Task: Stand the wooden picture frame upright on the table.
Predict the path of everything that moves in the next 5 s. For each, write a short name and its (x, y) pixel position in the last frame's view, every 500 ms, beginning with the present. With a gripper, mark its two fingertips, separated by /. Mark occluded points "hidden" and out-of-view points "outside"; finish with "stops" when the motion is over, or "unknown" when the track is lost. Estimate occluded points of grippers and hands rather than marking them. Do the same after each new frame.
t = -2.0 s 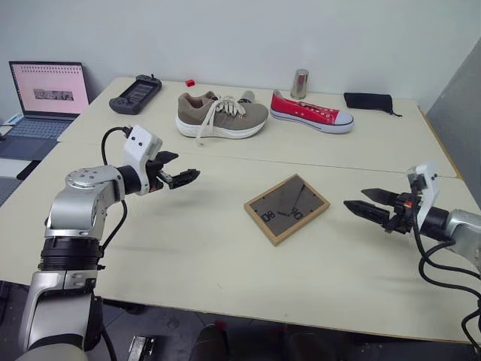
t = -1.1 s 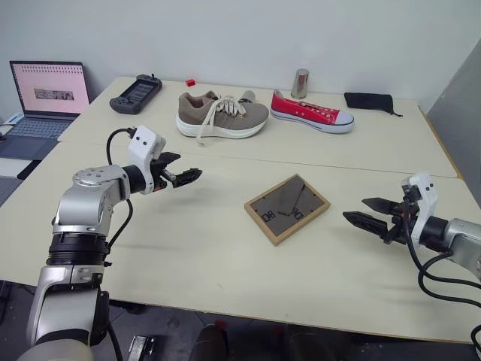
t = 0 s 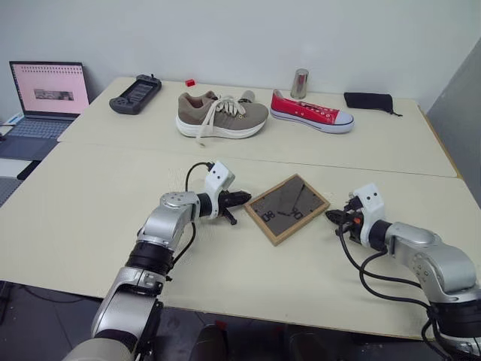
wooden picture frame: (287, 209) (279, 211) (274, 212) (274, 212) (273, 212) (272, 211) (266, 211) (260, 211) (259, 211) (258, 211) (253, 215)
left gripper: (250, 195)/(251, 197) (245, 214)/(247, 217) (247, 214)/(249, 217) (240, 212)/(241, 214) (237, 214)/(239, 217) (232, 210)/(234, 213) (223, 210)/(224, 212) (214, 211)/(216, 214) (232, 212)/(232, 214) (248, 213)/(242, 222) (261, 229)/(256, 228)
right gripper: (326, 212)/(325, 214) (312, 201)/(311, 203) (295, 199)/(295, 201) (312, 199)/(311, 202) (306, 205)/(305, 207) (301, 208)/(300, 211) (293, 208)/(291, 210) (287, 211)/(286, 213) (286, 205)/(286, 208) (283, 205)/(282, 208) (276, 205)/(274, 208)

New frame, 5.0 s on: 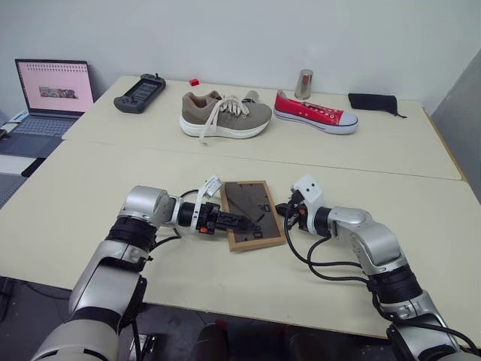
wooden picture frame: (253, 215) (253, 212) (249, 198) (243, 190) (245, 190) (243, 192) (250, 195) (262, 199) (265, 204) (267, 207) (265, 192)
left gripper: (261, 229)/(256, 228) (252, 228)/(250, 228) (250, 215)/(248, 216) (239, 208)/(237, 205) (240, 207)/(238, 205) (237, 210)/(234, 208) (248, 211)/(245, 213) (258, 217)/(255, 218) (259, 218)/(256, 220) (252, 205)/(250, 212) (232, 190)/(240, 202)
right gripper: (276, 205)/(274, 208) (277, 205)/(275, 208) (286, 199)/(285, 201) (272, 169)/(266, 187) (245, 171)/(232, 199) (277, 179)/(271, 205) (295, 198)/(297, 163) (277, 182)/(272, 157) (273, 173)/(270, 167) (274, 179)/(272, 175) (272, 184)/(268, 183)

